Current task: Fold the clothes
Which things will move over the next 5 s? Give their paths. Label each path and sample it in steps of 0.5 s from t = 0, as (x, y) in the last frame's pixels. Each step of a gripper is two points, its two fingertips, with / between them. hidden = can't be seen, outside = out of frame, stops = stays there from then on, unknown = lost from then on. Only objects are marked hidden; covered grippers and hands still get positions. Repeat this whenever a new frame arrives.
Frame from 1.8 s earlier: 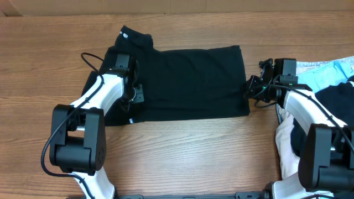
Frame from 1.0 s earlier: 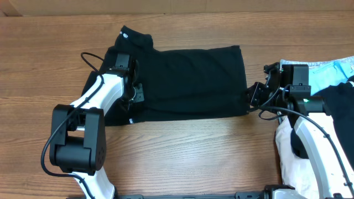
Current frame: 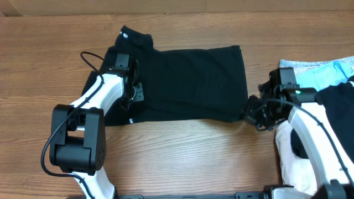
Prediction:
robot's right gripper: (241, 118)/(241, 118) (242, 118)/(243, 118) (250, 110)/(251, 110) (223, 121)/(224, 122) (248, 110)/(249, 111) (248, 97)/(250, 98) (251, 103)/(254, 105) (243, 108)/(249, 111) (237, 114)/(246, 117) (243, 122)/(243, 122) (253, 123)/(260, 127)

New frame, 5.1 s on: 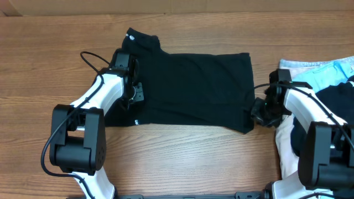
robot's right gripper: (251, 120)/(256, 122) (245, 114)/(247, 115) (226, 112)/(227, 113) (247, 116)/(248, 116) (236, 118)/(236, 118) (231, 117)/(231, 117) (232, 114)/(240, 116) (232, 116)/(232, 116) (245, 107)/(245, 107) (229, 112)/(234, 113) (232, 115)/(235, 116)

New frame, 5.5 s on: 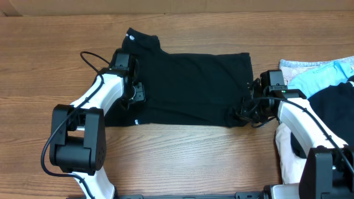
robot's right gripper: (236, 114)/(240, 116) (221, 112)/(232, 114) (225, 120)/(227, 120) (245, 105)/(246, 105) (261, 110)/(261, 110) (251, 107)/(252, 108) (235, 113)/(235, 113) (241, 105)/(242, 106) (242, 110)/(243, 111) (232, 108)/(235, 109) (238, 107)/(241, 108)

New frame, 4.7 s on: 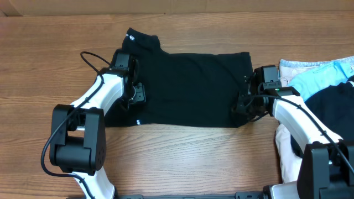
black t-shirt: (174, 87) (174, 87) (174, 87) (174, 87) (174, 87) (175, 87) (175, 87) (174, 87) (168, 88) stops
robot's left gripper: (126, 102)/(141, 100) (126, 102)/(141, 100) (126, 102)/(141, 100) (126, 102)/(141, 100) (126, 104)/(141, 101) (126, 104)/(142, 101) (126, 103)/(142, 100) (120, 104)/(137, 101) (103, 107)/(120, 101) stops
robot's right gripper: (234, 106)/(239, 107) (239, 107)/(244, 109) (234, 106)/(239, 108) (232, 105)/(237, 107) (241, 114)/(241, 114) (263, 106)/(263, 106) (262, 109)/(273, 113) (248, 114)/(257, 118) (247, 126)/(247, 126) (243, 103)/(253, 106) (243, 103)/(248, 104)

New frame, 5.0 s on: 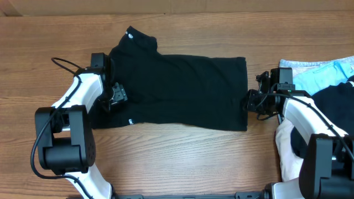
robot's right gripper: (242, 103)/(248, 104) (236, 104)/(242, 106) (246, 116)/(246, 116) (250, 116)/(250, 116) (250, 123)/(250, 123) (251, 121)/(252, 121) (247, 113)/(250, 115) (240, 114)/(251, 120) (237, 115)/(243, 118) (233, 119)/(234, 119) (238, 119)/(239, 119)

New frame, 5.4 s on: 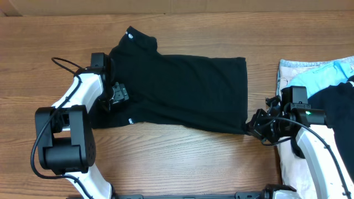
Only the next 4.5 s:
robot's left gripper: (102, 107)/(122, 100) (102, 107)/(122, 99) (102, 107)/(122, 99) (102, 107)/(123, 99) (101, 107)/(123, 98) (97, 97)/(121, 88) (108, 84)/(132, 84) (124, 92)/(130, 91) (125, 73)/(125, 73) (113, 78)/(131, 73)
robot's right gripper: (244, 129)/(244, 130) (244, 130)/(244, 130) (247, 114)/(247, 114) (248, 108)/(249, 108) (249, 108)/(255, 113) (243, 116)/(253, 122) (238, 117)/(248, 121) (234, 117)/(244, 120) (241, 122)/(249, 126) (238, 125)/(250, 131)

